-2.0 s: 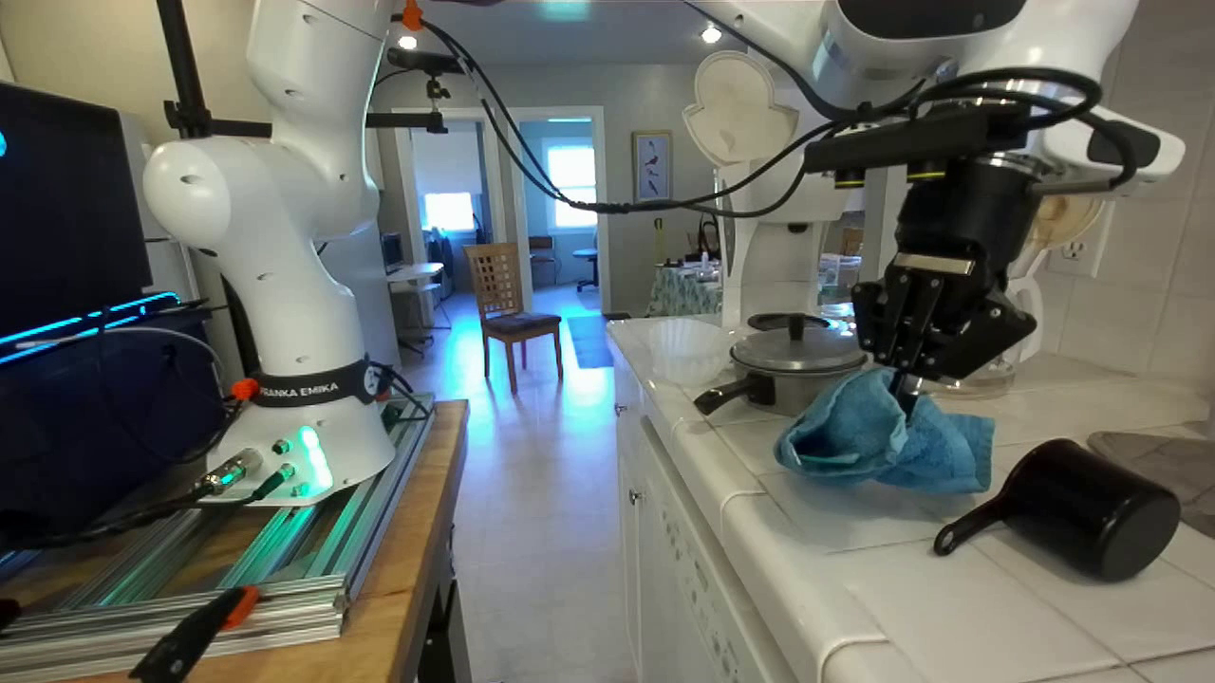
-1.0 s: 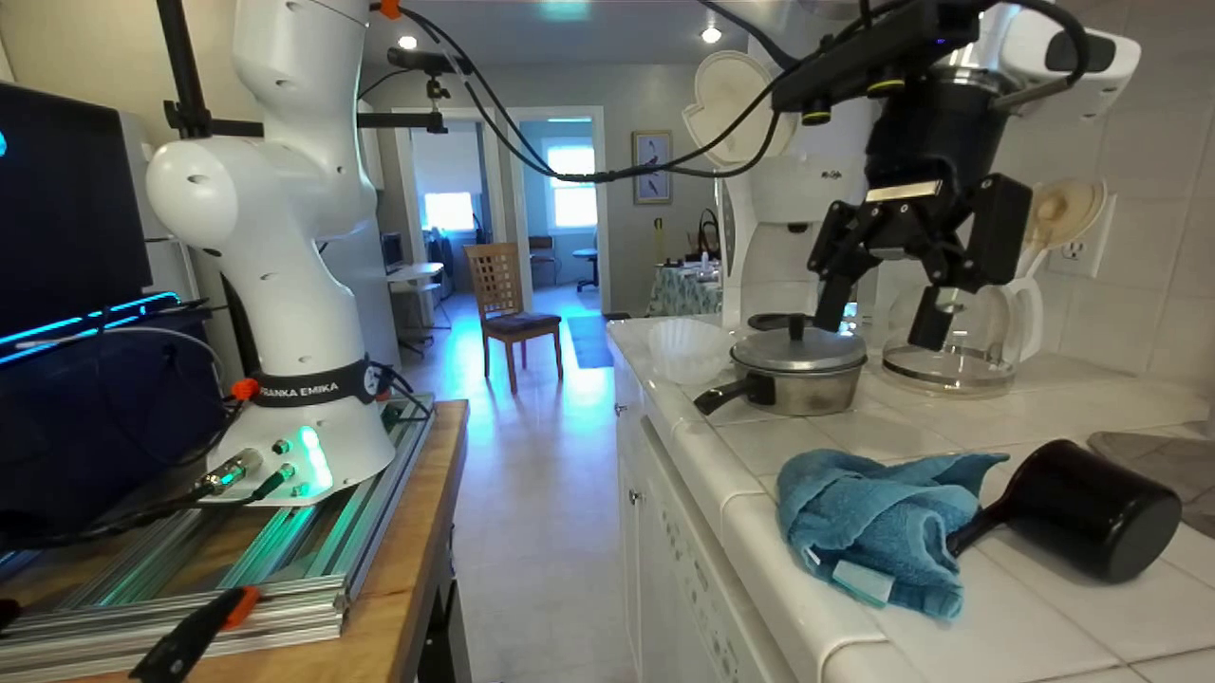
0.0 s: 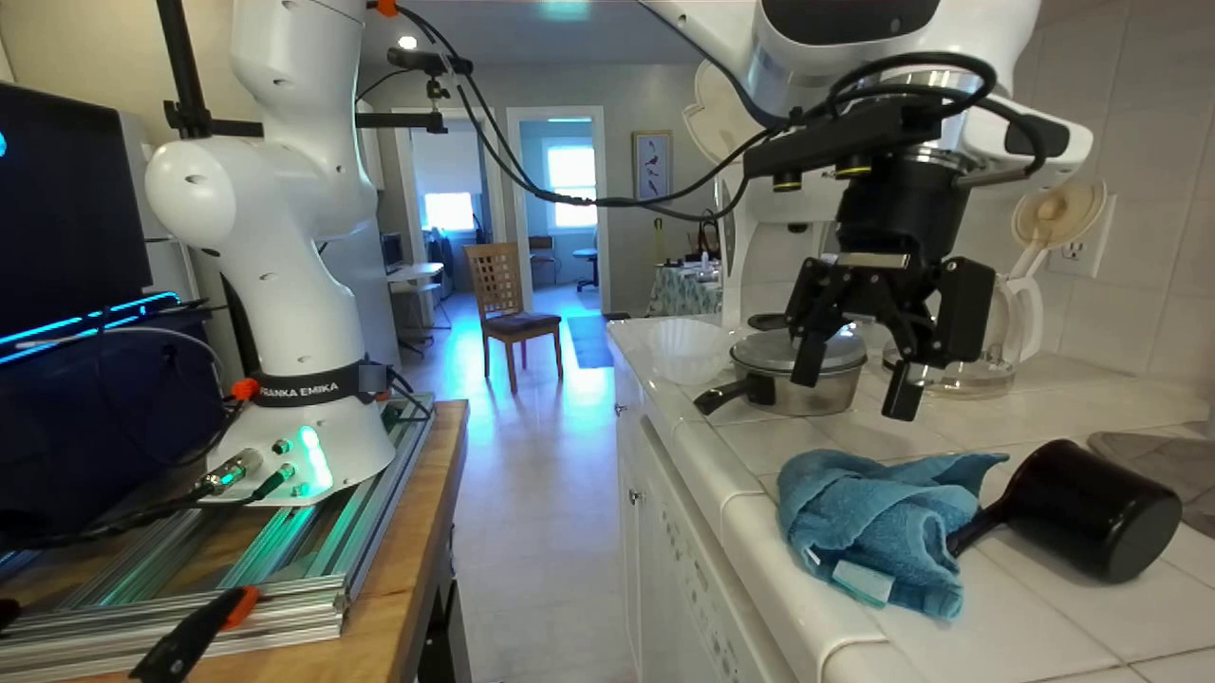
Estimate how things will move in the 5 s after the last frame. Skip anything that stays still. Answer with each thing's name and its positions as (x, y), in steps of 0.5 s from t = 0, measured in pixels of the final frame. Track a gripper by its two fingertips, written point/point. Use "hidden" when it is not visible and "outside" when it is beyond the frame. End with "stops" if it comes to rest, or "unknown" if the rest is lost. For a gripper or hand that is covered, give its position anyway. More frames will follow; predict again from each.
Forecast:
blue towel: (881, 526) (881, 527) (915, 544) (951, 562) (963, 546) (974, 527) (925, 523) (862, 522) (871, 568) (932, 598) (993, 594)
small black pot with handle: (1075, 508) (1075, 508) (1102, 508) (1131, 508) (1151, 500) (1169, 491) stops
gripper: (894, 417)/(806, 388) (876, 487)/(809, 458) (897, 543)/(872, 534) (961, 561)/(954, 559) (1031, 562)/(1023, 561) (1018, 529)/(1011, 528) (920, 492)/(915, 490) (854, 528)/(848, 526) (863, 597)/(856, 592) (954, 632)/(946, 627) (1091, 646)/(1081, 642)

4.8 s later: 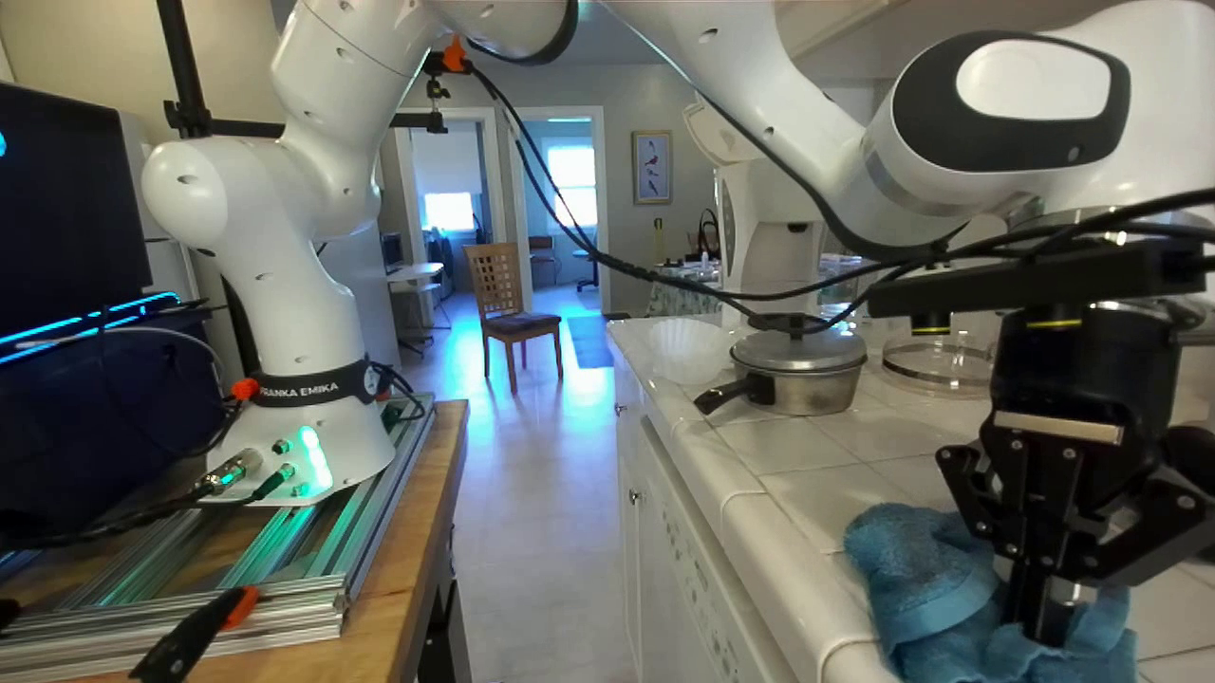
blue towel: (987, 607) (1001, 574) (1014, 541) (1000, 503) (902, 485) (881, 524) (926, 575) (980, 569) (954, 530) (909, 487) (872, 480)
small black pot with handle: (1167, 493) (1158, 481) (1149, 469) (1129, 456) (1115, 453) stops
gripper: (1037, 643)/(1028, 639) (1133, 625)/(1123, 622) (1113, 551)/(1104, 550) (1026, 506)/(1019, 504) (917, 485)/(911, 483) (884, 525)/(879, 522) (955, 581)/(947, 577) (1015, 567)/(1007, 565) (1019, 523)/(1012, 522) (937, 484)/(931, 483) (885, 476)/(880, 474)

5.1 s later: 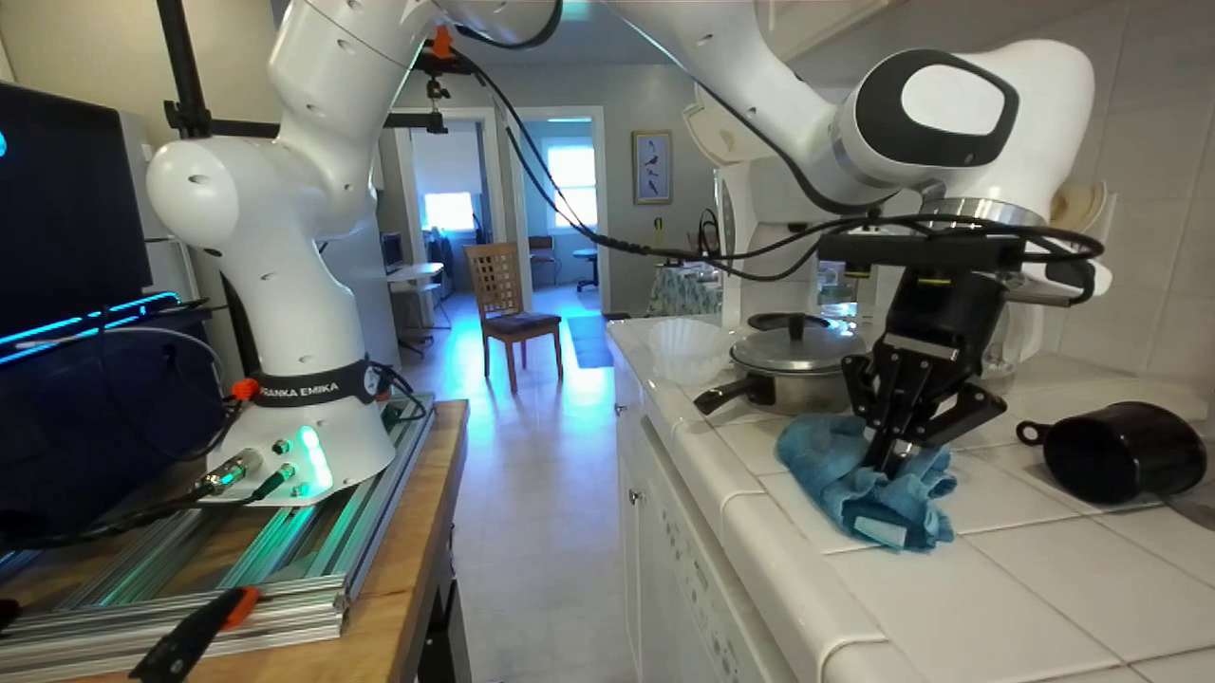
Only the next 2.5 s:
blue towel: (868, 480) (871, 526) (960, 564) (1011, 550) (1031, 503) (955, 481)
gripper: (880, 479)/(875, 477) (869, 525)/(864, 522) (974, 567)/(968, 563) (1087, 579)/(1078, 575) (1057, 502)/(1051, 500) (970, 464)/(965, 462)

